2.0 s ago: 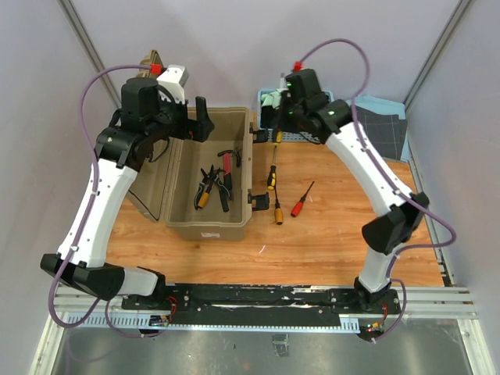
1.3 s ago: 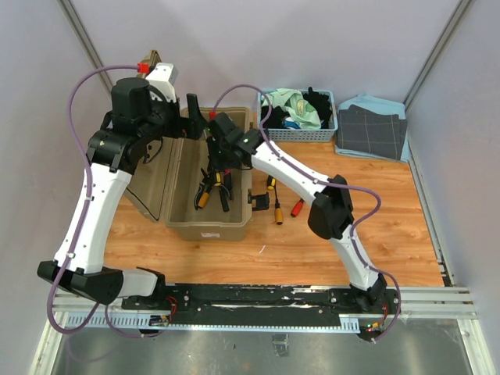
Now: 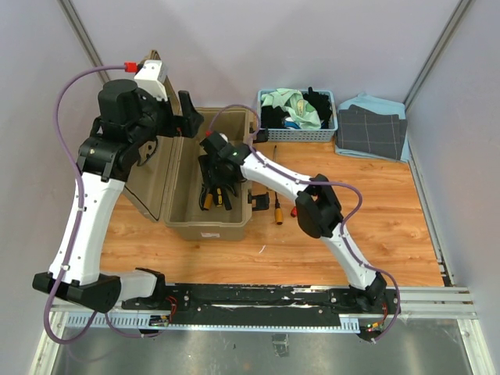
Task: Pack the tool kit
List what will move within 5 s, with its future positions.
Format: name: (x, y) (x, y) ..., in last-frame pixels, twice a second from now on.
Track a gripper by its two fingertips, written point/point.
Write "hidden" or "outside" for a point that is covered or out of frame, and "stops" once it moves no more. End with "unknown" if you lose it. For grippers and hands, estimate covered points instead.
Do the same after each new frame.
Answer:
red-handled screwdriver: (302, 200) (302, 200) (301, 200) (300, 200) (299, 200) (300, 182) (274, 128) (216, 135) (220, 165) (222, 168) (238, 173)
robot's left gripper: (172, 112)/(202, 115) (167, 107)/(198, 109) (172, 107)/(202, 109) (172, 107)/(202, 109) (171, 108)/(202, 110) (170, 108)/(200, 110) (166, 107)/(197, 108) (161, 105)/(193, 106) stops
robot's right gripper: (208, 185)/(225, 182) (271, 120)/(299, 122) (307, 183)/(333, 188) (294, 198)/(316, 206) (294, 205)/(302, 209) (297, 201)/(302, 203) (272, 114)/(278, 116) (211, 145)/(217, 145) (221, 176)/(226, 175) stops

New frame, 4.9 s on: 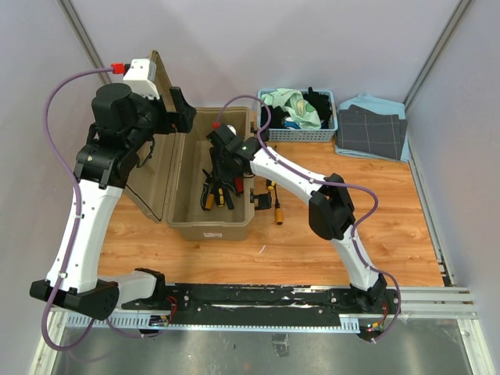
orange-handled screwdriver: (277, 205) (277, 205) (277, 205) (277, 205) (278, 205) (279, 205) (286, 203) (299, 175) (289, 130) (222, 140) (208, 158)
robot's right gripper: (219, 178)/(229, 176) (254, 124)/(277, 124) (300, 175)/(322, 177) (296, 200)/(317, 203) (277, 212)/(297, 213) (276, 215)/(287, 215) (282, 216)/(287, 216) (305, 197)/(311, 197) (287, 141)/(293, 142) (221, 152)/(226, 151) (209, 174)/(215, 173)

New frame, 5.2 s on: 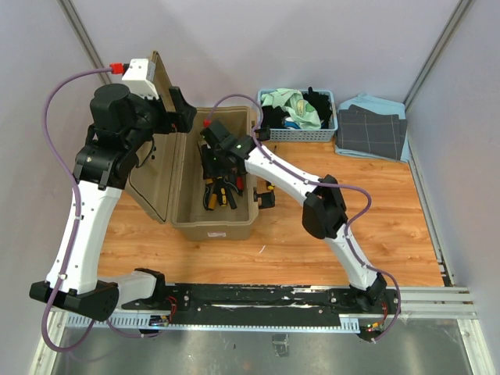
orange-handled screwdriver: (205, 164) (204, 171) (202, 178) (200, 189) stops
black and yellow screwdriver: (273, 170) (273, 170) (273, 170) (273, 170) (273, 170) (273, 170) (273, 170) (273, 170) (278, 172) (294, 168) (305, 129)
robot's right gripper: (206, 178)/(211, 177) (203, 189)/(208, 189) (202, 190)/(209, 189) (203, 188)/(219, 186) (263, 100)/(285, 104) (281, 163)/(303, 166) (269, 174)/(291, 176) (266, 177)/(285, 179) (274, 181)/(281, 182) (297, 186)/(304, 186) (309, 134)/(317, 135)

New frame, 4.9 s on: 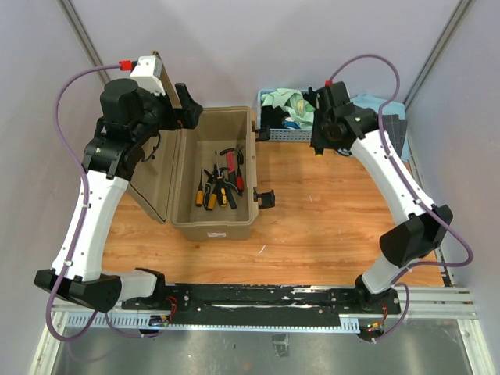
tan toolbox with hinged lid: (196, 162) (196, 162) (196, 162) (196, 162) (196, 162) (196, 162) (196, 162) (196, 162) (196, 162) (199, 162) (206, 162)
black and yellow screwdriver: (318, 129) (241, 127) (220, 154) (217, 171) (210, 180) (206, 185) (203, 189) stops
robot's left gripper: (169, 105)/(200, 105) (167, 104)/(198, 104) (165, 103)/(196, 104) (165, 103)/(196, 104) (165, 103)/(196, 104) (165, 103)/(196, 104) (113, 55)/(155, 56) (69, 72)/(110, 65) (94, 99)/(128, 98) (114, 105)/(144, 106) (140, 102)/(167, 107)
robot's right gripper: (314, 145)/(323, 145) (241, 140)/(249, 139) (220, 166)/(227, 164) (216, 180)/(223, 179) (208, 192)/(215, 190) (201, 193)/(220, 189) (212, 150)/(241, 143) (261, 131)/(292, 129) (277, 129)/(308, 129) (288, 137)/(319, 138) (292, 140)/(323, 142)

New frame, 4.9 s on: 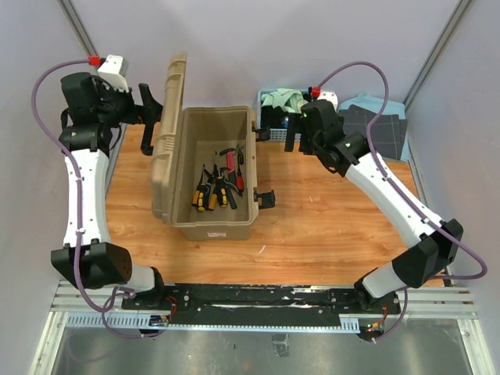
tan toolbox with hinged lid: (205, 161) (213, 169) (213, 170) (213, 170) (212, 170) (210, 170) (209, 171) (207, 172) (205, 173) stops
robot's left gripper: (134, 101)/(162, 106) (155, 99)/(180, 104) (152, 95)/(178, 98) (154, 105)/(180, 106) (157, 101)/(182, 103) (156, 101)/(182, 104) (160, 95)/(185, 99) (184, 103)/(208, 108) (187, 93)/(212, 100) (193, 101)/(217, 109) (194, 101)/(218, 109)
robot's right gripper: (291, 140)/(322, 142) (298, 141)/(329, 144) (297, 145)/(325, 150) (270, 162)/(294, 166) (253, 167)/(277, 168) (238, 173)/(263, 173) (269, 150)/(293, 156) (272, 144)/(291, 151) (260, 130)/(275, 138) (258, 134)/(272, 142) (253, 135)/(266, 144)

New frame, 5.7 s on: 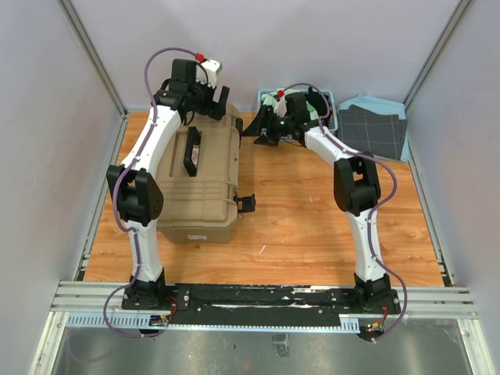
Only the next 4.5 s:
tan toolbox with hinged lid: (199, 175) (200, 174) (200, 172) (201, 171) (201, 169) (201, 168) (202, 166) stops
robot's left gripper: (201, 102)/(224, 112) (202, 102)/(225, 112) (206, 101)/(228, 113) (195, 106)/(221, 115) (182, 142)/(206, 147) (191, 143)/(196, 144) (195, 140)/(200, 142) (200, 139)/(205, 141) stops
robot's right gripper: (243, 135)/(254, 142) (242, 134)/(253, 142) (243, 135)/(254, 141) (245, 136)/(257, 142) (247, 135)/(259, 141) (250, 138)/(263, 144) (255, 142)/(267, 148) (279, 138)/(294, 139) (281, 167)/(293, 159) (273, 172)/(283, 164)

